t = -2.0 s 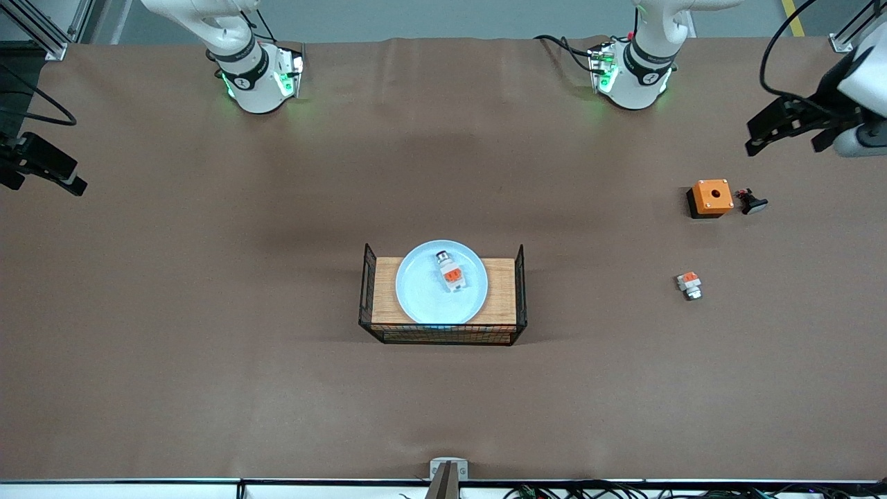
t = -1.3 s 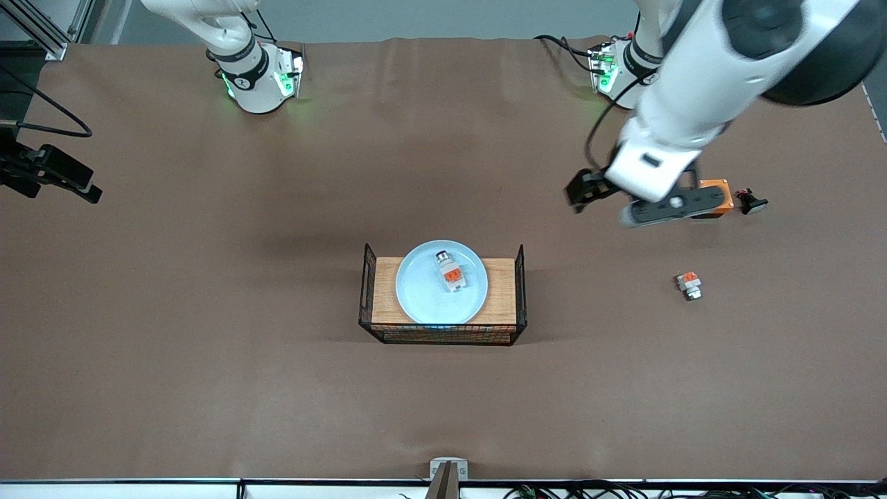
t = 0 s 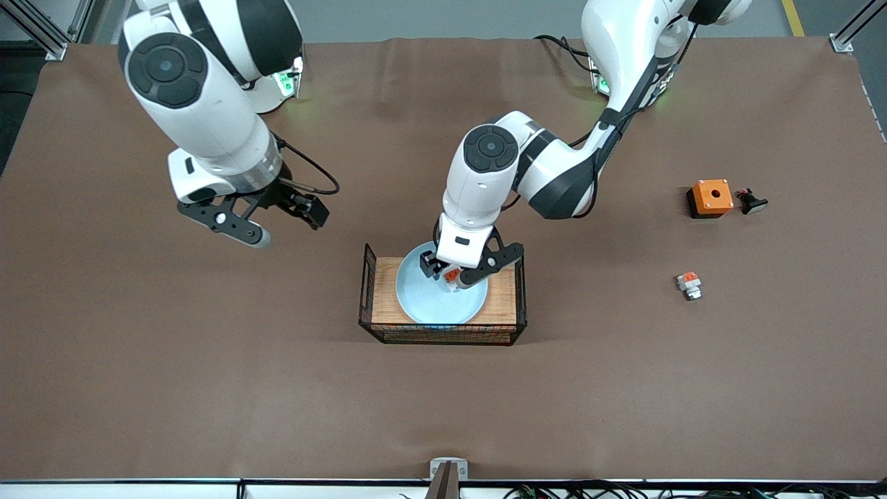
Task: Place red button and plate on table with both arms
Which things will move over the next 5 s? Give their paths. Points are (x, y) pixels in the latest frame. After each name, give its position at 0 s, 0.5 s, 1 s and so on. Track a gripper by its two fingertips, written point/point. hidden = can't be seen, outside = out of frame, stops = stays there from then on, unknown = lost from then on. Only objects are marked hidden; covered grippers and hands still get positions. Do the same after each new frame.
red and white push button: (450, 270) (450, 270) (454, 268) (489, 260) (619, 259) (710, 270) (725, 286) (729, 297) stops
light blue plate: (442, 284) (442, 284) (442, 284) (442, 284) (442, 284) (442, 284) (442, 284) (442, 284) (444, 276) (446, 267) (404, 253)
robot's left gripper: (437, 273)/(465, 258) (439, 278)/(465, 264) (442, 275)/(457, 266) (476, 266)/(493, 255) (618, 259)/(638, 248) (703, 274)/(723, 267) (724, 284)/(741, 282) (729, 295)/(745, 295) (732, 295)/(766, 294) (744, 259)/(793, 258) (706, 228)/(759, 222)
robot's right gripper: (271, 205)/(316, 224) (287, 214)/(331, 234) (294, 213)/(338, 232) (312, 215)/(355, 234) (379, 215)/(410, 244) (412, 222)/(436, 254) (414, 234)/(433, 261) (419, 241)/(432, 259) (428, 250)/(430, 252) (430, 248)/(431, 249) (405, 197)/(406, 198)

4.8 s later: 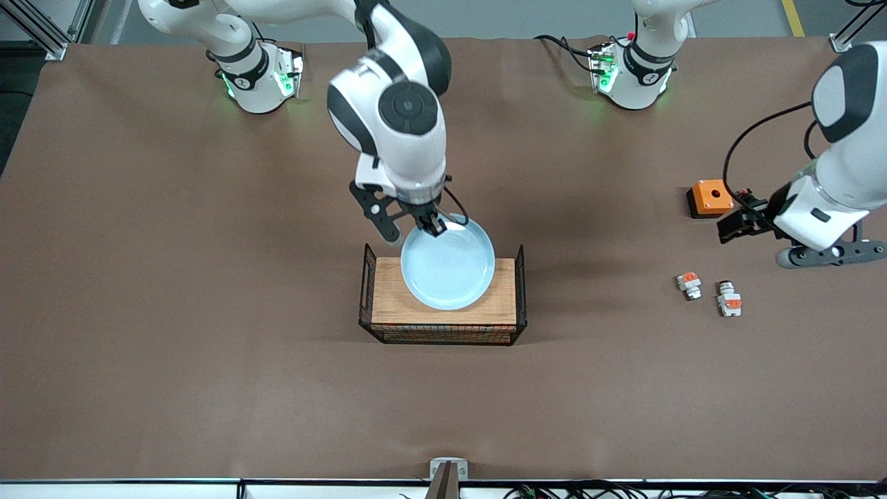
light blue plate: (448, 262) (334, 239) (234, 240) (194, 277) (197, 295) (206, 302) (215, 308) stops
robot's left gripper: (725, 236)/(776, 231) (714, 221)/(770, 214) (754, 199)/(815, 189) (758, 170)/(820, 163) (750, 151)/(809, 146) (756, 142)/(815, 137) (754, 143)/(813, 138) (755, 142)/(814, 138) (755, 142)/(815, 137) (754, 140)/(816, 136) (763, 138)/(827, 134)
robot's right gripper: (421, 222)/(423, 224) (328, 173)/(329, 174) (167, 220)/(169, 220) (145, 276)/(147, 276) (152, 298)/(154, 298) (168, 306)/(171, 305) (161, 309)/(174, 308) (122, 295)/(163, 294) (116, 256)/(163, 259) (59, 206)/(114, 209) (50, 201)/(106, 205)

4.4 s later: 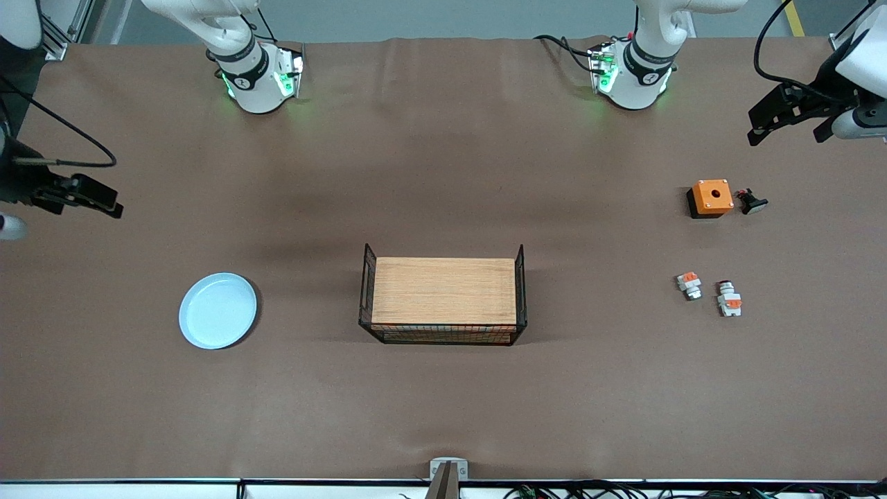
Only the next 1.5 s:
robot's left gripper: (754, 140)/(816, 136) (762, 138)/(826, 134) (771, 140)/(835, 135) (765, 151)/(830, 145)
robot's right gripper: (64, 209)/(119, 213) (51, 203)/(107, 207) (36, 178)/(93, 183) (39, 184)/(96, 189)

